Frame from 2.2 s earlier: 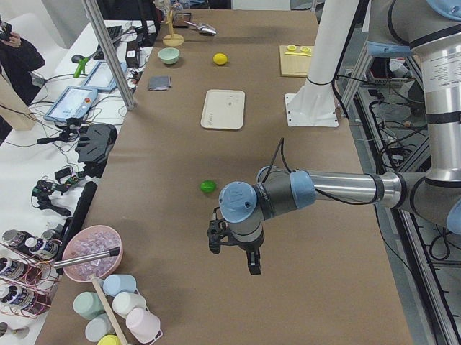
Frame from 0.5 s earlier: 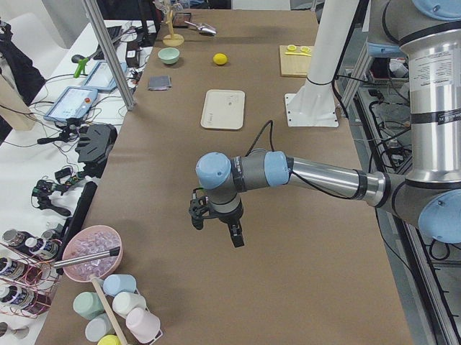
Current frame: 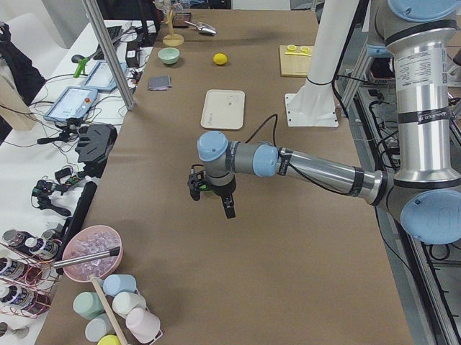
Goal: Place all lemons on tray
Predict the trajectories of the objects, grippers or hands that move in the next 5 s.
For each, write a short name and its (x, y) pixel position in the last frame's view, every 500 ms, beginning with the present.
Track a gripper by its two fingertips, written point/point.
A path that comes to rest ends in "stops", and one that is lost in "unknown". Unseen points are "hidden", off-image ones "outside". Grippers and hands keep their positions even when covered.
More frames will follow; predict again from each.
green lemon: (207, 186) (207, 186) (207, 186) (207, 186) (207, 186) (207, 186) (209, 185) (211, 183) (214, 179) (218, 174) (221, 169)
robot's left gripper: (232, 216)/(228, 194) (226, 199)/(224, 180) (220, 189)/(219, 172) (215, 192)/(215, 176) (214, 195)/(214, 179) (212, 194)/(212, 179) (211, 193)/(212, 182) (214, 187)/(214, 179) (217, 193)/(217, 183) (221, 190)/(221, 180) (227, 174)/(226, 164)
robot's right gripper: (223, 5)/outside (219, 13)/(221, 8) (216, 25)/(217, 19) (217, 40)/(218, 34) (218, 50)/(219, 44) (217, 56)/(218, 49) (218, 60)/(218, 53) (219, 63)/(219, 56) (219, 64)/(219, 59) (219, 63)/(219, 59) (217, 70)/(217, 66)

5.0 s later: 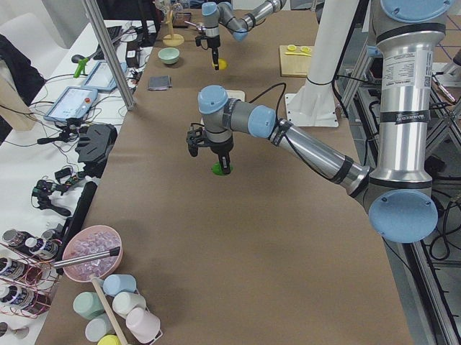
green lemon: (221, 169) (212, 147) (213, 138) (216, 129) (218, 122) (218, 117) (218, 113) (219, 113) (220, 113) hidden hidden
yellow lemon: (220, 64) (222, 74) hidden hidden hidden hidden (228, 91) stops
robot's left gripper: (227, 173)/(225, 163) (217, 150)/(215, 141) (213, 136)/(212, 128) (220, 129)/(218, 122) (223, 124)/(220, 118) (224, 118)/(221, 112) (224, 113)/(220, 108) (226, 111)/(222, 105) (226, 112)/(221, 107) (228, 119)/(221, 108) (226, 146)/(223, 133)
robot's right gripper: (217, 70)/(217, 66) (218, 80)/(220, 76) (223, 89)/(224, 85) (224, 92)/(225, 88) (225, 93)/(226, 88) (225, 93)/(226, 89) (224, 92)/(225, 86) (219, 86)/(221, 81) (214, 72)/(218, 66) (216, 56)/(219, 49) (222, 42)/(222, 35)

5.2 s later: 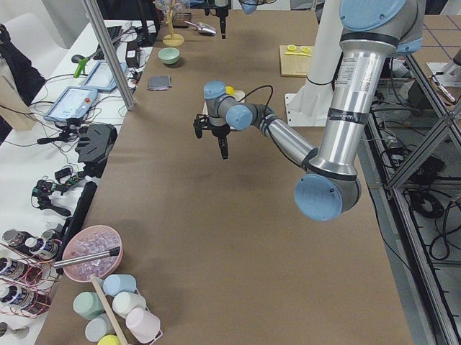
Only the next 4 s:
robot's left gripper: (225, 158)/(223, 144) (229, 189)/(229, 172) (242, 222)/(243, 201) (242, 238)/(244, 214) (246, 234)/(245, 210) (243, 258)/(245, 231) (244, 269)/(246, 241) stops
robot's right gripper: (224, 38)/(223, 31) (232, 29)/(231, 23) (232, 15)/(232, 9) (233, 7)/(234, 1) (235, 3)/outside stops

